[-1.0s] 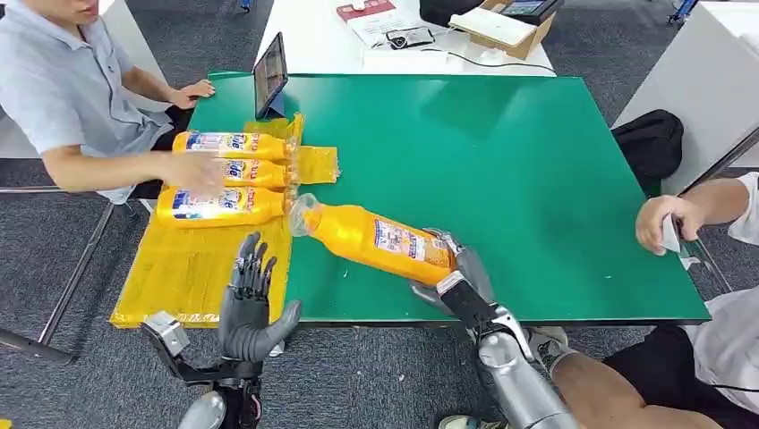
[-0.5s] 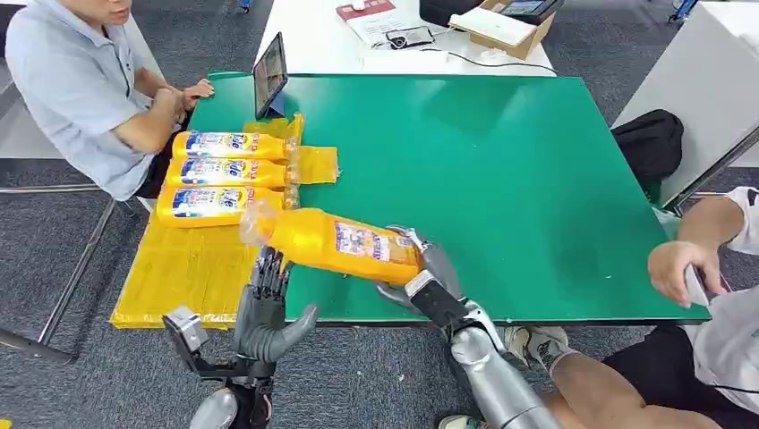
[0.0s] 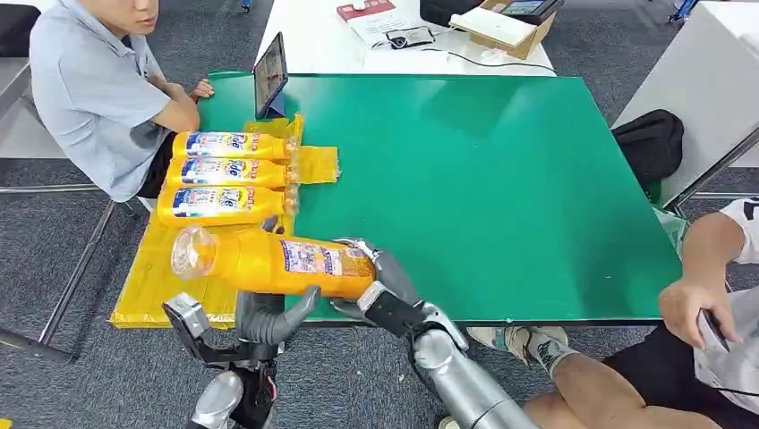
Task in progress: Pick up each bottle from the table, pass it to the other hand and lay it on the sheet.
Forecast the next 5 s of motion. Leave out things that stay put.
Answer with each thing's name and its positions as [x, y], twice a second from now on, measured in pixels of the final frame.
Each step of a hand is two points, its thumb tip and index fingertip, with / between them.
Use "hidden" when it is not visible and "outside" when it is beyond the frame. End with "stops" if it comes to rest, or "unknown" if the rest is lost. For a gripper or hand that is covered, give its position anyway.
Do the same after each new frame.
orange detergent bottle: [277, 263] [264, 261] [262, 263] [251, 261] [209, 249] [226, 250] [265, 258] [275, 257] stops
left robot hand: [315, 288]/[280, 228] [302, 273]/[285, 230] [293, 274]/[272, 226] [283, 270]/[258, 225] [247, 254]/[205, 231] [253, 267]/[232, 230] [279, 281]/[283, 232] [288, 277]/[296, 235] [312, 265]/[317, 228] [324, 250]/[296, 202] [302, 242]/[252, 198]
right robot hand: [333, 303]/[340, 242] [312, 308]/[325, 248] [310, 312]/[324, 235] [333, 304]/[347, 237] [398, 283]/[411, 226] [429, 272]/[439, 219] [419, 273]/[424, 220] [409, 275]/[410, 223] [404, 274]/[406, 223] [415, 270]/[422, 216] [398, 275]/[433, 212]
right person's right hand: [732, 338]/[700, 346] [725, 342]/[694, 350] [735, 315]/[688, 333] [681, 254]/[647, 271] [660, 231]/[632, 242] [663, 232]/[636, 240] [667, 232]/[639, 241] [667, 234]/[639, 244] [665, 236]/[637, 246] [672, 244]/[647, 255] [671, 265]/[650, 278]
right person's left hand: outside outside outside outside [714, 385]/[689, 404] [674, 368]/[647, 376] [618, 351]/[590, 353] [602, 340]/[570, 345] [642, 328]/[602, 332] [711, 362]/[666, 359] [734, 407]/[690, 404]

